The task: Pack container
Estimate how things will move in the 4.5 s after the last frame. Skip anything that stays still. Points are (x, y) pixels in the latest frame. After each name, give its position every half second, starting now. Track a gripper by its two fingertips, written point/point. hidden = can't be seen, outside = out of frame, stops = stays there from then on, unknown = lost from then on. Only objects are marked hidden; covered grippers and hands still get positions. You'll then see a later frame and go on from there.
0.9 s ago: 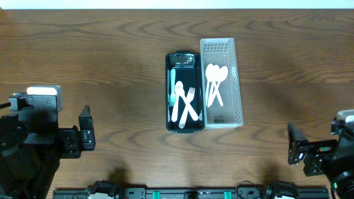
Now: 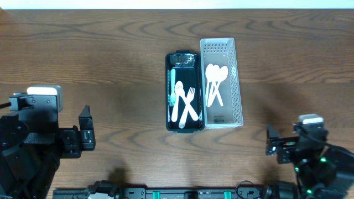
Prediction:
robot's left gripper: (39, 106)/(88, 109) (39, 106)/(87, 109) (39, 106)/(88, 109) (39, 106)/(88, 109) (40, 110)/(88, 113) (58, 118)/(97, 113) (86, 127)/(115, 121) (89, 128)/(117, 122) (92, 132)/(119, 126) (92, 132)/(119, 127)
robot's right gripper: (267, 125)/(300, 122) (251, 132)/(280, 128) (249, 134)/(277, 129) stops

